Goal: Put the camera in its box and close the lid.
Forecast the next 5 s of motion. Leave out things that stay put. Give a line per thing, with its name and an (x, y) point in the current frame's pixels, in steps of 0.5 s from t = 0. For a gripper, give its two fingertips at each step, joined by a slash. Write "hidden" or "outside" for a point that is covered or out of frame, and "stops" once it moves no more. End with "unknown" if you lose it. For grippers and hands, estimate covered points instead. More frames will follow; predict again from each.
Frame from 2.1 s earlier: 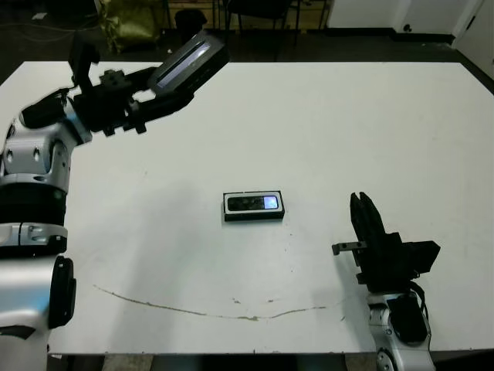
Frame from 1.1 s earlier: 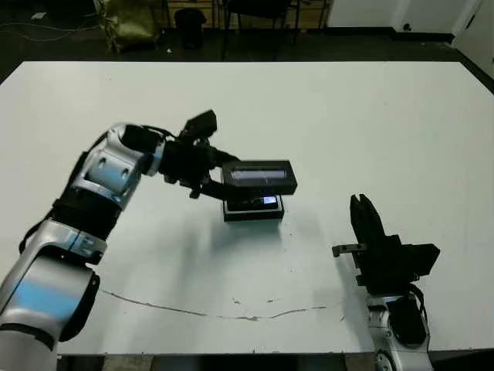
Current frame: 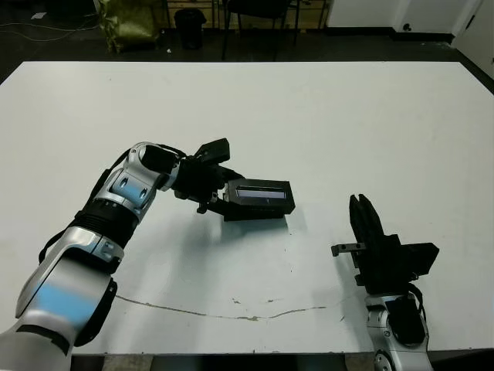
black box lid: (259, 198) (259, 197) (258, 197) (255, 197) (254, 198) (252, 198) (252, 198) (253, 198) (255, 190) (264, 160) (267, 161)
left gripper: (249, 215)/(249, 184) (248, 214)/(249, 183) (247, 213)/(248, 182) (245, 213)/(246, 182) (243, 215)/(242, 184) (241, 216)/(239, 186) (240, 216)/(239, 186) (241, 216)/(239, 186) (244, 209)/(241, 179) (254, 184)/(248, 154) (256, 185)/(251, 153)

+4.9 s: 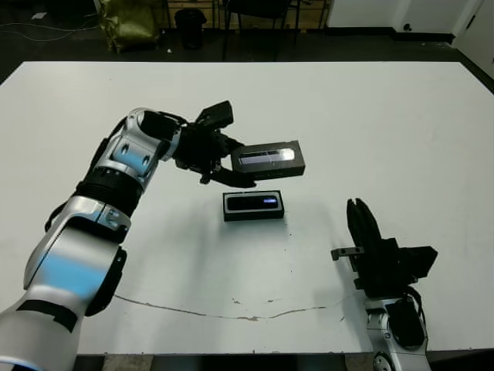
black box lid: (268, 161) (265, 162) (263, 165) (265, 176) (265, 185) (265, 188) (264, 191) (263, 194) (260, 195) (257, 196) (255, 198)
left gripper: (256, 185)/(252, 153) (252, 184)/(251, 153) (250, 186)/(251, 155) (251, 194)/(254, 164) (252, 202)/(257, 172) (251, 205)/(257, 175) (251, 208)/(256, 178) (250, 211)/(256, 181) (247, 212)/(253, 183) (244, 213)/(250, 184) (240, 215)/(246, 187)

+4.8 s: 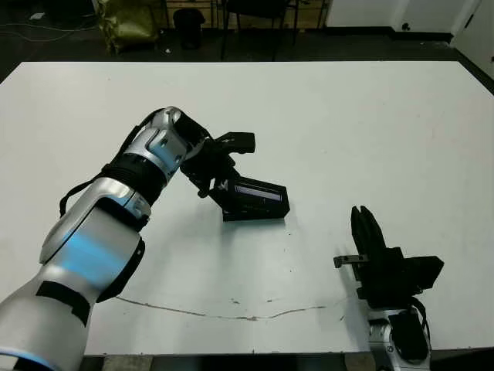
left gripper: (242, 213)/(249, 184) (237, 219)/(242, 191) (234, 224)/(238, 189) (231, 227)/(236, 183) (227, 226)/(235, 182) (190, 238)/(203, 195) (172, 128)/(144, 90) (220, 113)/(200, 102) (259, 150)/(253, 147) (266, 169)/(261, 168) (256, 171)/(250, 170)

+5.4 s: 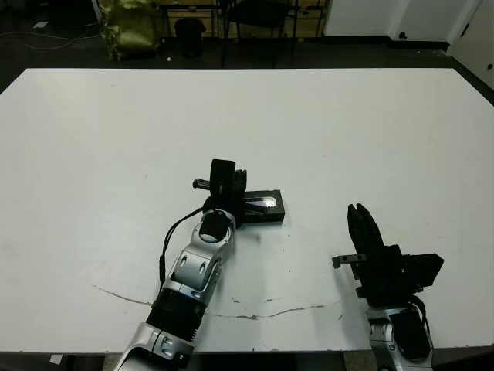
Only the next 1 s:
left gripper: (246, 170)/(239, 170) (204, 141)/(197, 141) (178, 124)/(171, 123)

